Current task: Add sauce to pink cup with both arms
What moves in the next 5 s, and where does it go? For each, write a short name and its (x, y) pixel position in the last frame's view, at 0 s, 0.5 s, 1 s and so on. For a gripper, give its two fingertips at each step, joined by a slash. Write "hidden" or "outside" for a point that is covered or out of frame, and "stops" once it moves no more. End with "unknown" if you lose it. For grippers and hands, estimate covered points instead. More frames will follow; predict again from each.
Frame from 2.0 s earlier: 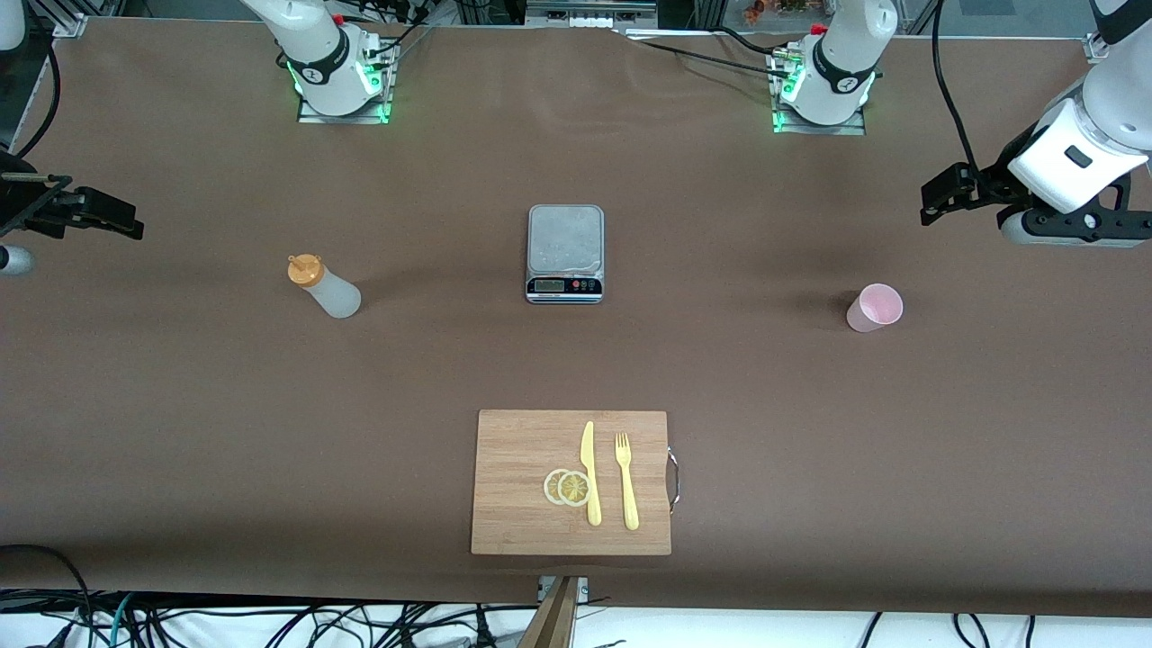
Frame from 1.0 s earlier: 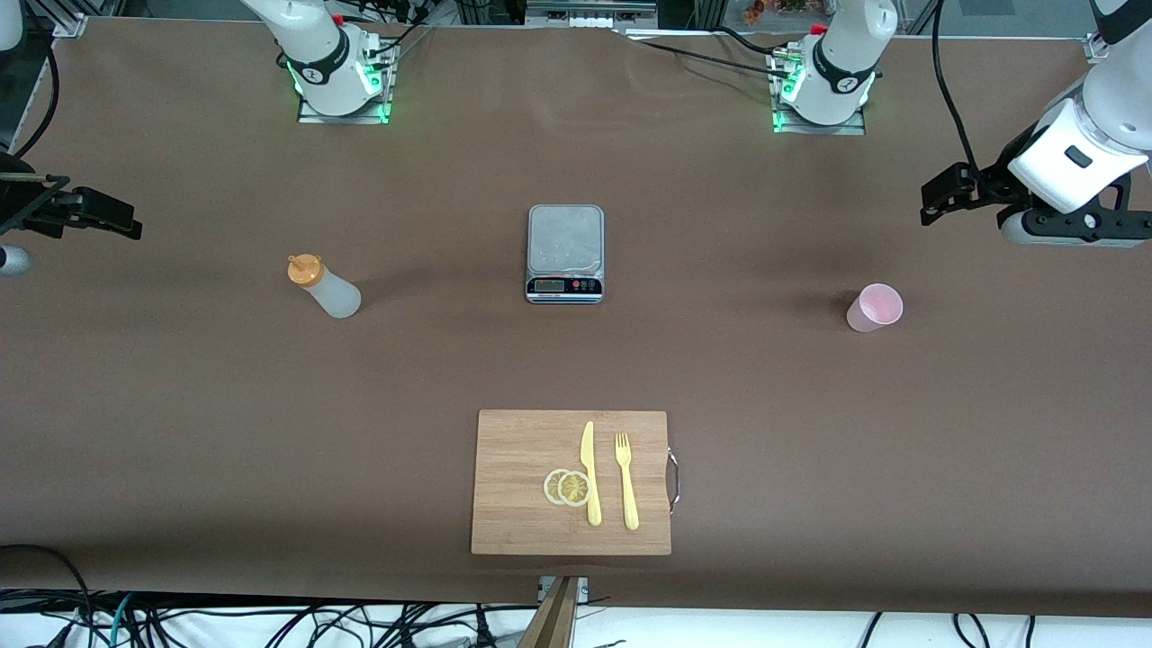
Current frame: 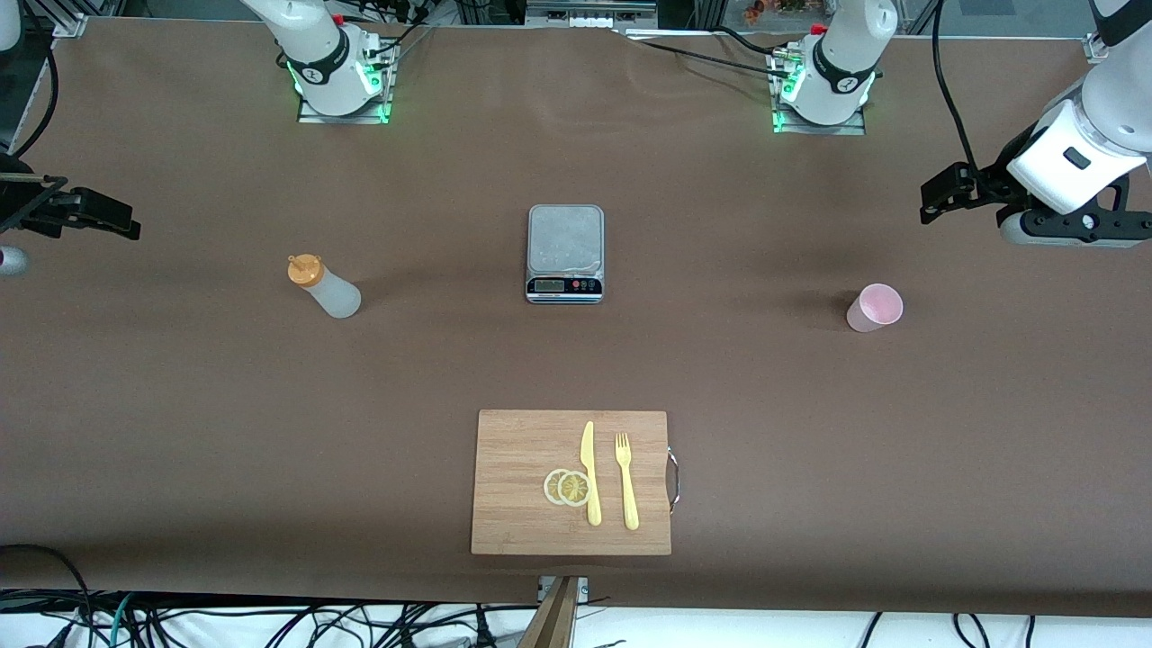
pink cup: (875, 308) (875, 308) (875, 308) (875, 308) (875, 308) (875, 308) (874, 308) (865, 303) (842, 291) (727, 260) (609, 234)
robot's left gripper: (925, 216)/(994, 219) (922, 215)/(990, 217) (913, 227)/(979, 230) (917, 231)/(982, 235) (931, 257)/(992, 263) (906, 290)/(956, 308) (885, 301)/(916, 318) (890, 310)/(892, 311) (873, 302)/(875, 303) (749, 266)/(751, 267) (621, 231)/(622, 231)

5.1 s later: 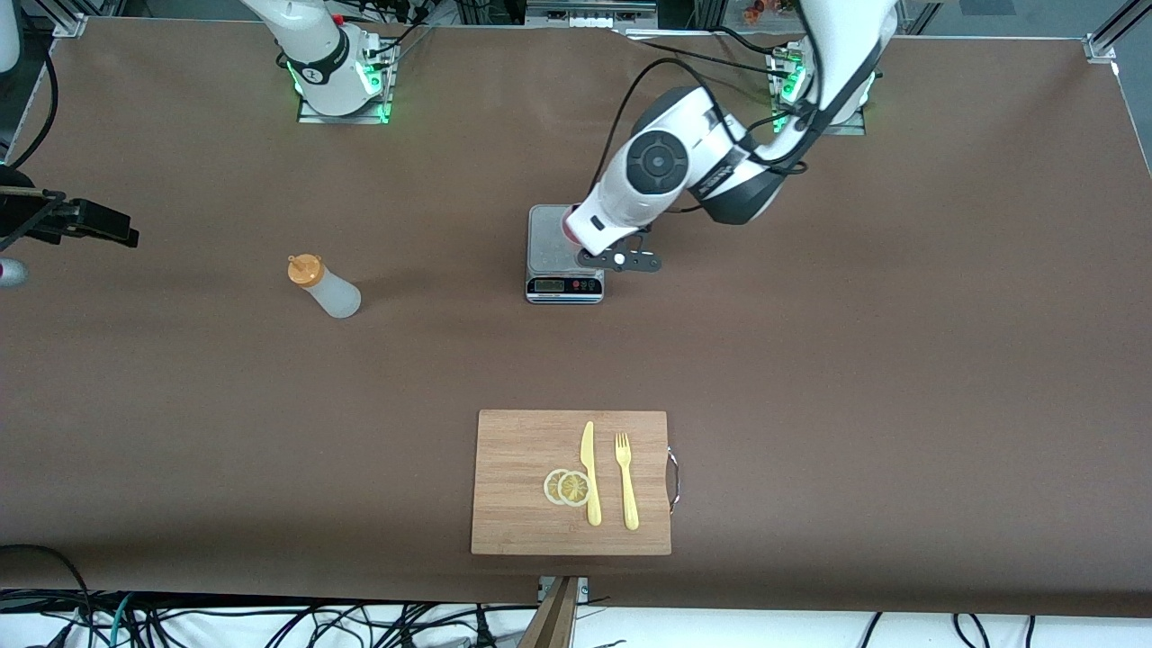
robot's left gripper: (603, 227)/(605, 227) (588, 219)/(590, 219) (576, 218)/(597, 219) (605, 210)/(658, 210) (743, 234)/(806, 235) (891, 263)/(958, 269) (911, 245)/(979, 254) (910, 236)/(978, 244) stops
robot's right gripper: (60, 237)/(131, 240) (67, 243)/(137, 246) (64, 243)/(134, 246) (59, 242)/(129, 242) (42, 253)/(105, 237) (68, 276)/(103, 237) (153, 282)/(156, 232) (224, 288)/(215, 240) (264, 305)/(256, 257) (295, 319)/(288, 272) (319, 322)/(311, 276)

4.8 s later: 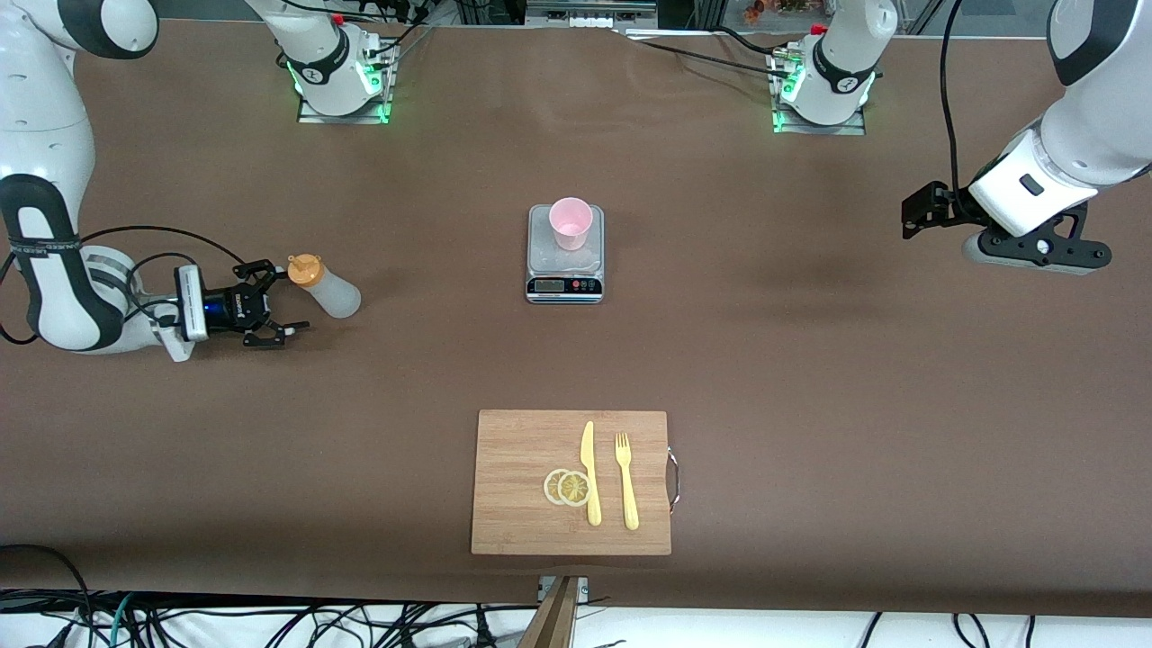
orange-capped sauce bottle: (326, 286) (329, 286) (329, 286) (330, 285) (327, 293) (310, 315) (326, 334) (374, 345) (419, 336) (454, 315) (491, 287)
robot's right gripper: (308, 321)/(301, 274) (331, 316)/(322, 271) (344, 304)/(334, 259) (354, 301)/(344, 258) (359, 293)/(355, 274) (342, 317)/(340, 298) (348, 345)/(348, 329) (400, 361)/(399, 344) (431, 353)/(430, 336) (457, 333)/(456, 316) (482, 309)/(481, 292)

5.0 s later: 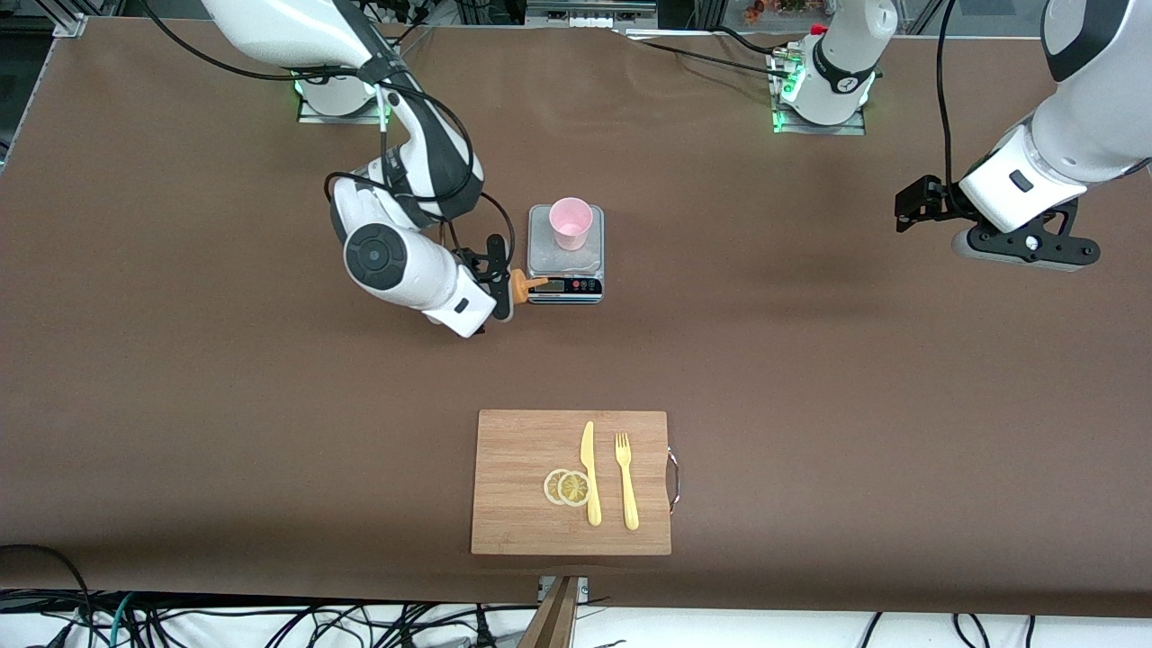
orange-capped sauce bottle: (491, 288) (486, 268) (491, 253) (496, 237) (498, 231) (499, 225) (499, 222) (499, 221) (502, 224) (505, 229) (501, 238)
robot's right gripper: (482, 310)/(481, 293) (483, 286)/(482, 270) (478, 261)/(477, 244) (487, 248)/(486, 232) (487, 245)/(486, 229) (485, 239)/(484, 223) (482, 237)/(481, 221) (483, 237)/(482, 220) (487, 241)/(486, 225) (496, 247)/(494, 231) (494, 257)/(491, 241)

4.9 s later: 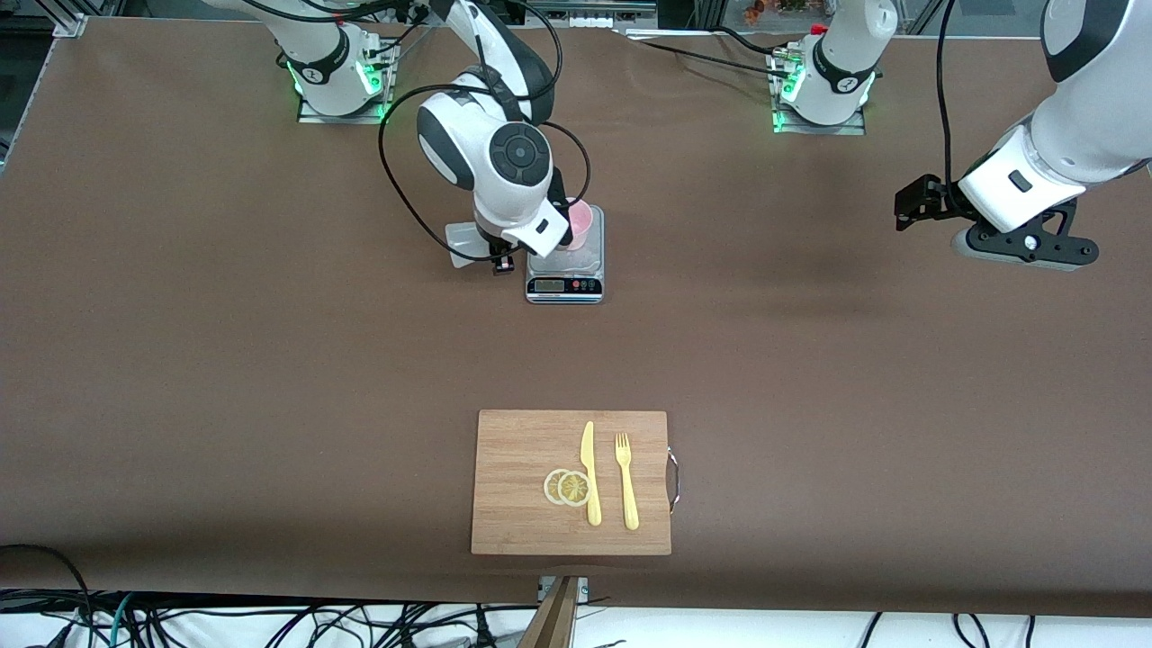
orange-capped sauce bottle: (502, 236) (497, 245) (451, 275) (401, 294) (345, 295) (316, 293) (295, 290) stops
robot's right gripper: (494, 255)/(491, 239) (493, 263)/(490, 247) (456, 295)/(453, 278) (407, 320)/(403, 304) (366, 315)/(362, 299) (337, 302)/(332, 287) (325, 293)/(321, 278) (329, 294)/(326, 279) (332, 294)/(329, 279) (329, 298)/(325, 277) (321, 311)/(313, 267)

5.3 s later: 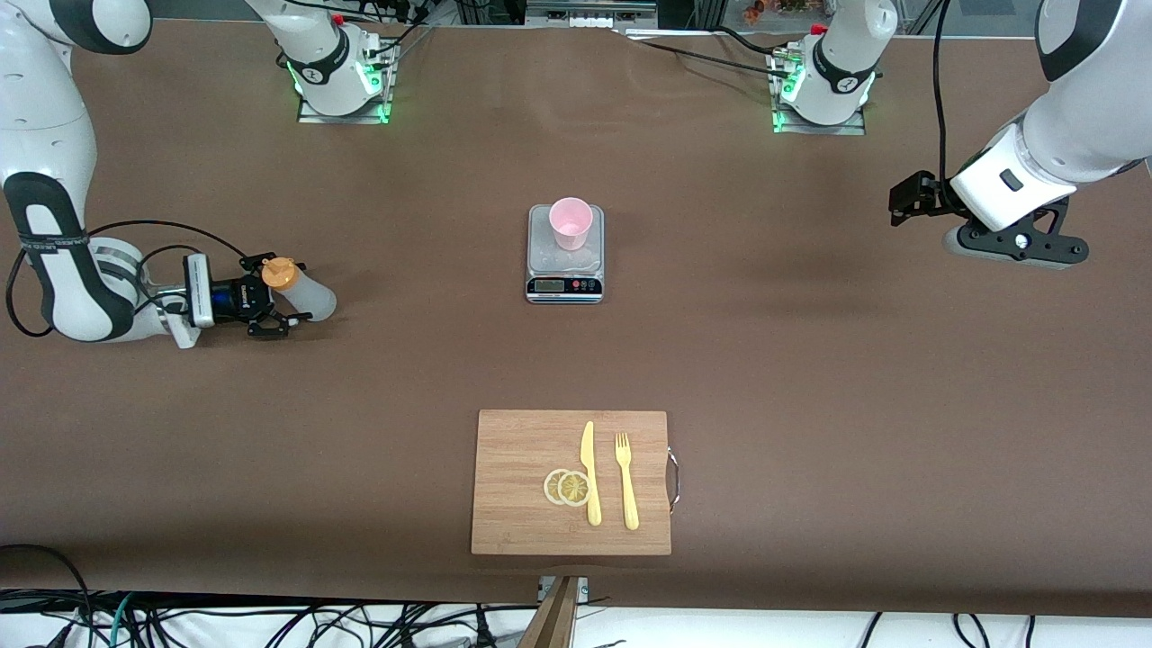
robot's right gripper: (311, 312)/(305, 268) (270, 321)/(269, 275) (221, 346)/(223, 297) (212, 384)/(216, 331) (225, 389)/(237, 337) (174, 354)/(209, 310) (161, 310)/(212, 274) (111, 292)/(173, 259) (58, 270)/(129, 243) (67, 229)/(138, 229) (86, 225)/(156, 231)

